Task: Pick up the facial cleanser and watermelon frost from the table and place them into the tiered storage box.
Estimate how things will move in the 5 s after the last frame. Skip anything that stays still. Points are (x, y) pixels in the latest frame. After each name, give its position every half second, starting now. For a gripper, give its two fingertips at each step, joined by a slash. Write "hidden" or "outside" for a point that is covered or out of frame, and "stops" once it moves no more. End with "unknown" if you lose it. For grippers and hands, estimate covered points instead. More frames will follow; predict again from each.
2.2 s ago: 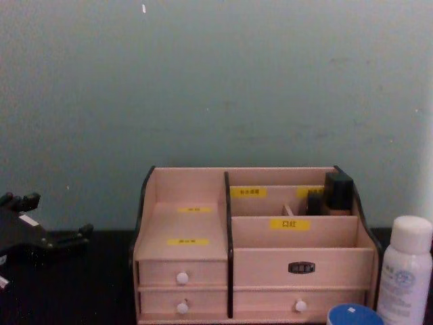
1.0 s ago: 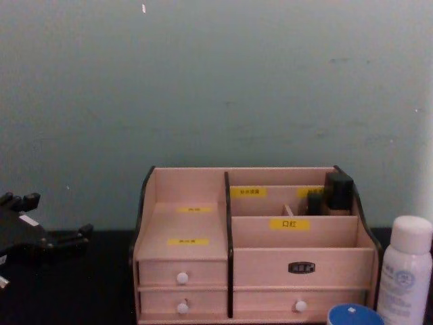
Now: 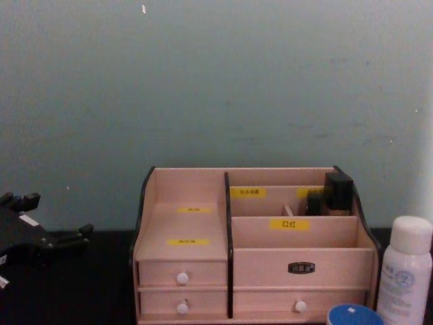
white spray bottle: (405, 274) (405, 274) (405, 274) (405, 274) (405, 274) (406, 274) (407, 274) (412, 267) (382, 226) (344, 178) (308, 149)
robot's right gripper: outside outside (408, 297)/outside (390, 291)/outside (384, 283)/(431, 260) (386, 281)/(428, 261) (393, 278)/(421, 264) (401, 270)/(429, 256) (403, 200)/(429, 189) (340, 148)/(366, 140) (290, 138)/(316, 132)

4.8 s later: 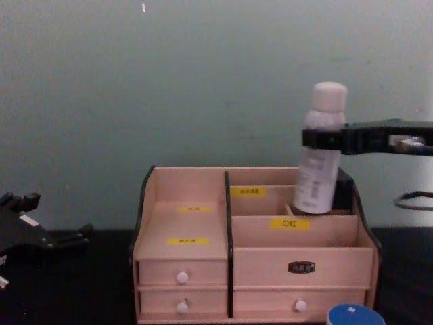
white spray bottle: (321, 148) (288, 149) (273, 156) (269, 177) (270, 190) (272, 194) stops
robot's right gripper: (306, 137)/(333, 131) (276, 139)/(301, 133) (261, 148)/(287, 142) (257, 171)/(282, 163) (258, 186)/(283, 178) (259, 189)/(284, 181) (251, 192)/(292, 178) (255, 179)/(297, 166) (283, 176)/(327, 161) (325, 245)/(368, 222) (346, 295)/(385, 264)

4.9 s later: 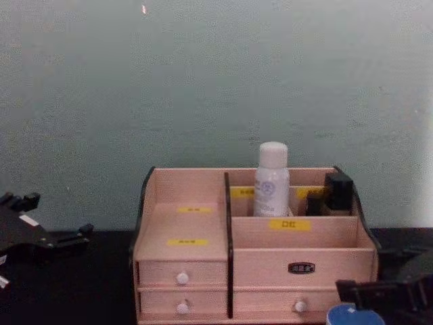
frosted jar with blue lid: (355, 320) (355, 320) (355, 320) (355, 320) (355, 320) (355, 320) (352, 317) (346, 298) (326, 250) (291, 204) (255, 186)
robot's right gripper: (343, 289)/(383, 259) (345, 318)/(384, 284) outside/(380, 293) outside/(374, 304) outside/(373, 311) outside/(371, 312) outside/(367, 314) (338, 309)/(366, 287) (317, 235)/(347, 219) (280, 186)/(310, 174) (235, 167)/(266, 157)

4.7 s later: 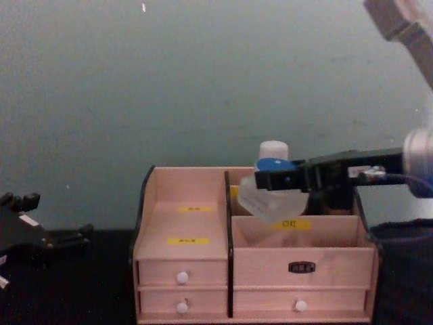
frosted jar with blue lid: (274, 191) (243, 183) (211, 176) (192, 176) (191, 188) (190, 199) (189, 207) stops
robot's right gripper: (260, 179)/(291, 168) (219, 160)/(251, 150) (190, 163)/(221, 152) (175, 170)/(207, 159) (173, 189)/(204, 177) (175, 194)/(206, 181) (171, 195)/(210, 179) (169, 194)/(212, 177) (182, 137)/(228, 127) (242, 87)/(289, 83) (329, 111)/(377, 109)

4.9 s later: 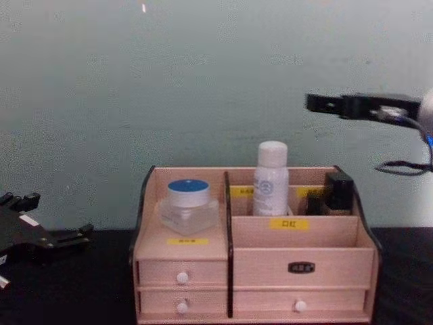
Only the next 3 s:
robot's right gripper: (313, 103)/(361, 101) (369, 139)/(420, 135) (377, 175)/(429, 170) stops

